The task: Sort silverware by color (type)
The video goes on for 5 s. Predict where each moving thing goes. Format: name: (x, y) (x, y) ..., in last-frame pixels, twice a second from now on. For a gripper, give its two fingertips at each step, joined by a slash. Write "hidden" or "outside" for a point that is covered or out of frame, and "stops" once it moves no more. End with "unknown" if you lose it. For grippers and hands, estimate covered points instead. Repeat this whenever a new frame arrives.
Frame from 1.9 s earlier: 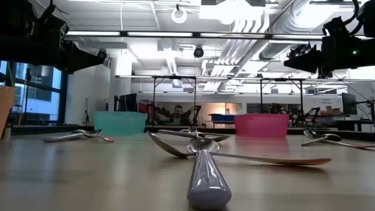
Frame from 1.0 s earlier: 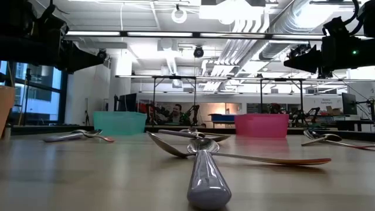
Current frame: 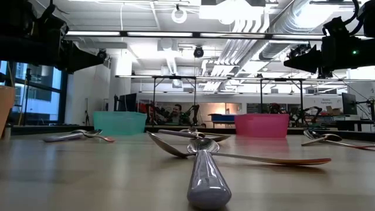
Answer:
red-handled fork: (238, 155) (238, 155) (238, 155) (238, 155) (238, 155) (238, 155) (238, 155) (238, 155) (235, 154) (228, 152) (218, 142)
purple-handled spoon: (207, 173) (207, 173) (207, 173) (207, 173) (207, 173) (207, 173) (207, 173) (207, 173) (206, 173) (204, 172) (199, 171)
robot's right gripper: (284, 65)/(284, 65) (284, 64)/(284, 64) (287, 35)/(287, 35) (279, 33)/(279, 33) (246, 6)/(246, 7) (212, 56)/(212, 58) (221, 98)/(222, 106) (226, 128)/(230, 131) (227, 135)/(231, 137) (231, 162)/(235, 159) (232, 162)/(232, 162)

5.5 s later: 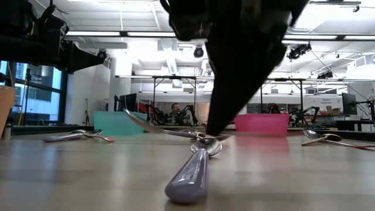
red-handled fork: (209, 131) (230, 93) (254, 90) (258, 105) hidden hidden hidden hidden hidden hidden hidden
robot's right gripper: (213, 129)/(213, 129) (231, 93)/(231, 93) (255, 90)/(255, 90) (256, 106)/(256, 106) (259, 119)/(259, 119) (263, 126)/(263, 126) (265, 127)/(265, 127) (263, 123)/(266, 123) (253, 93)/(253, 93) (251, 80)/(251, 80) (248, 79)/(248, 79)

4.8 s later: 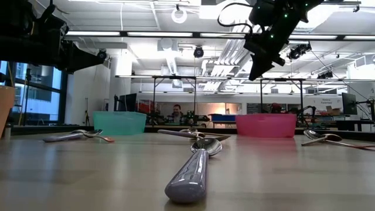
robot's right gripper: (250, 80)/(251, 80) (233, 77)/(233, 77) (221, 82)/(221, 82) (200, 86)/(200, 86) (172, 99)/(172, 99) (167, 82)/(167, 82) (181, 98)/(181, 98) (203, 112)/(204, 112) (208, 132)/(211, 132) (213, 136)/(214, 136) (215, 136)/(215, 136)

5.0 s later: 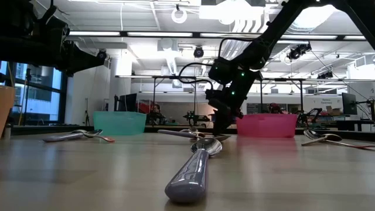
gold fork: (203, 134) (201, 133) (194, 125) (160, 85) (135, 26) (131, 1) (132, 1) (132, 1) (132, 1) (131, 2) hidden
robot's left gripper: (104, 63)/(104, 63) (104, 62)/(104, 62) (104, 62)/(104, 62) (104, 66)/(104, 66) (103, 55)/(101, 52) (99, 1)/outside outside outside outside outside outside
robot's right gripper: (215, 136)/(215, 136) (211, 134)/(211, 134) (203, 130)/(203, 130) (177, 92)/(177, 92) (134, 14)/(134, 14) outside outside outside outside (148, 21)/(149, 22) (168, 61)/(168, 61)

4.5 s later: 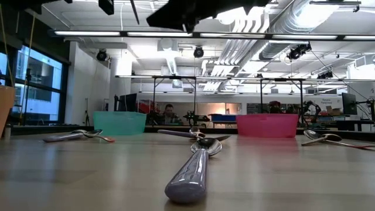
robot's left gripper: outside outside outside outside outside outside outside outside (93, 50)/(92, 50) (136, 61)/(136, 61) (152, 96)/(151, 94)
robot's right gripper: (148, 21)/(149, 22) (168, 61)/(168, 61) (181, 71)/(181, 71) (181, 74)/(181, 74) (179, 74)/(179, 74) (179, 73)/(179, 73) (179, 73)/(179, 73) (180, 79)/(180, 79) (192, 105)/(192, 106) (193, 111)/(195, 112) (209, 107)/(209, 107)

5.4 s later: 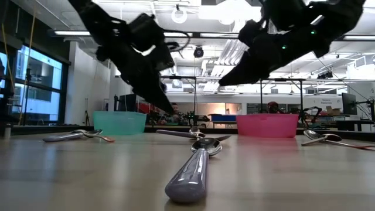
purple-handled knife: (193, 135) (193, 135) (190, 127) (172, 94) (140, 95) (123, 95) (124, 95) (117, 108) hidden hidden hidden
robot's left gripper: (174, 114)/(172, 112) (178, 134)/(175, 135) (172, 137)/(171, 138) (158, 90)/(158, 90) (123, 86)/(124, 86) (110, 100)/(112, 99) (125, 87)/(127, 87) (105, 109)/(108, 109) (105, 118)/(108, 118) (108, 107)/(114, 106) (133, 67)/(134, 66)
robot's right gripper: (220, 83)/(220, 84) (221, 81)/(221, 81) (222, 83)/(222, 83) (226, 91)/(226, 91) stops

